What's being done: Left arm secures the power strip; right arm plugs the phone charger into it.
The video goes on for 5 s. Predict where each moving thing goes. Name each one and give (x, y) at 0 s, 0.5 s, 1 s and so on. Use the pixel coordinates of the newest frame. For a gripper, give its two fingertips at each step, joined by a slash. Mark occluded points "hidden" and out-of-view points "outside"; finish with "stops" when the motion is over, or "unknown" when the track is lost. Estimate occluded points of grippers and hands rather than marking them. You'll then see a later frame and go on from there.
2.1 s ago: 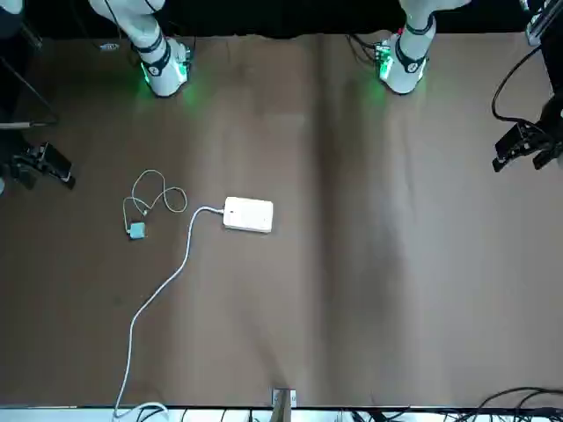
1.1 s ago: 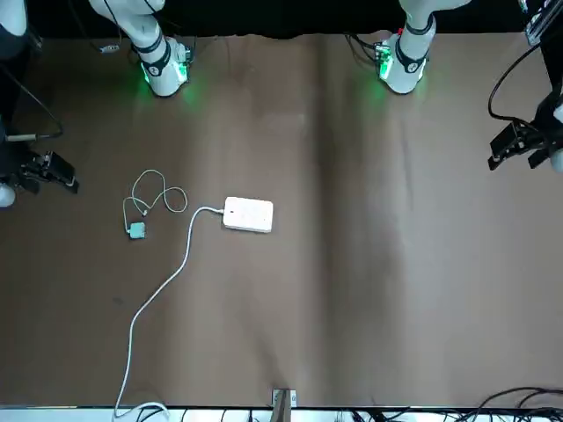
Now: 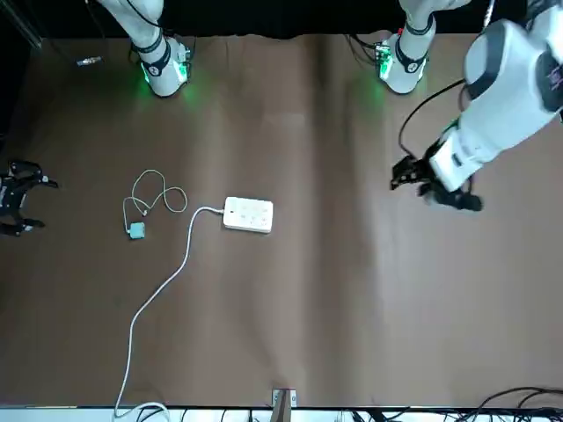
left gripper: (58, 186)/(45, 225) (84, 191)/(84, 231) (113, 200)/(116, 236) (126, 208)/(127, 241) (133, 211)/(135, 242) (138, 213)/(138, 243) (141, 215)/(140, 245) (142, 216)/(141, 244) (142, 217)/(142, 242) (142, 219)/(142, 239) (135, 221)/(135, 239)
right gripper: (392, 187)/(420, 193) (350, 197)/(371, 203) (322, 212)/(334, 214) (297, 217)/(306, 215) (281, 211)/(287, 209) (269, 207)/(275, 205) (262, 211)/(268, 209) (262, 216)/(268, 213) stops

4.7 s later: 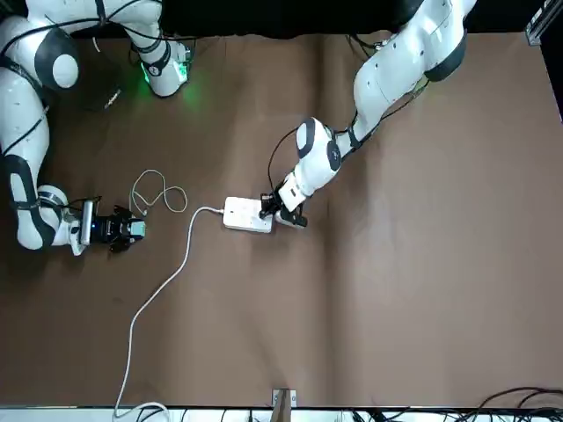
light blue phone charger: (137, 229) (123, 231) (109, 234) (89, 232) (71, 228) (79, 226) (101, 220) (137, 193) (166, 138) (207, 149) (227, 176)
left gripper: (142, 220)/(142, 237) (128, 222)/(128, 241) (114, 223)/(113, 244) (94, 221)/(92, 243) (78, 217)/(73, 239) (88, 218)/(81, 234) (111, 214)/(102, 225) (146, 189)/(141, 197) (176, 134)/(172, 143) (214, 145)/(211, 153) (232, 173)/(231, 180)

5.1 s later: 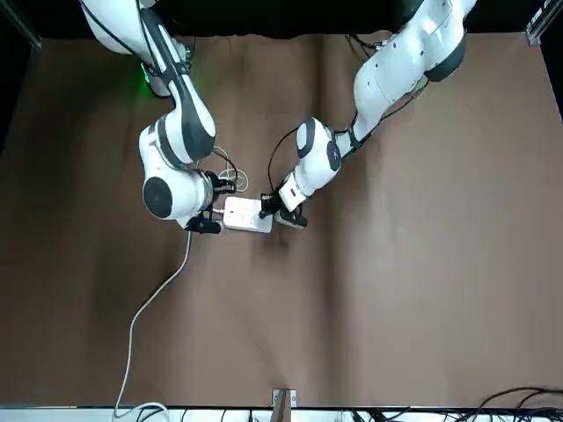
light blue phone charger: (230, 186) (237, 194) (242, 200) (243, 202) stops
left gripper: (235, 183)/(234, 190) (242, 192)/(241, 198) (248, 197)/(246, 204) (248, 199)/(246, 206) stops

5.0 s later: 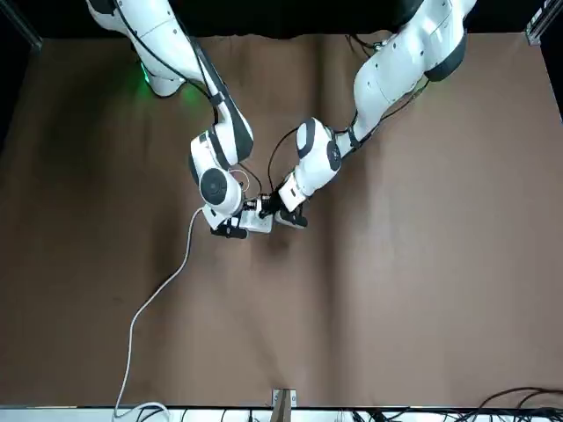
left gripper: (249, 200)/(247, 209) (249, 200)/(247, 209) (249, 200)/(247, 210) (249, 200)/(247, 210) (249, 200)/(247, 210) (244, 203)/(242, 214) (229, 212)/(228, 222) (170, 217)/(167, 226) (91, 193)/(65, 193) (55, 176)/(16, 169) (60, 184)/(23, 177)
right gripper: (260, 217)/(267, 214) (260, 217)/(267, 214) (260, 217)/(267, 214) (260, 217)/(267, 214) (260, 217)/(267, 214) (260, 217)/(267, 214) (260, 217)/(267, 214) (260, 217)/(267, 214) (259, 215)/(265, 212) (262, 215)/(268, 213) (273, 219)/(279, 218)

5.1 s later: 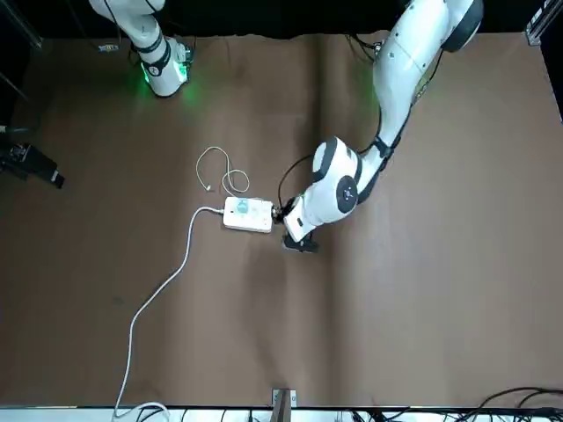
left gripper: (61, 186)/(24, 178) (62, 173)/(24, 168) (77, 175)/(37, 176) (81, 179)/(41, 178) (79, 181)/(39, 181) (79, 182)/(39, 182) (79, 182)/(39, 182) (80, 182)/(40, 183) (83, 182)/(42, 183) stops
right gripper: (274, 220)/(281, 219) (306, 231)/(314, 231) (359, 245)/(371, 247) (429, 239)/(452, 241) (479, 211)/(514, 208) (483, 187)/(520, 183) (465, 174)/(498, 172) (460, 161)/(501, 158) (466, 163)/(506, 158) (473, 164)/(513, 159) (502, 164)/(543, 160)

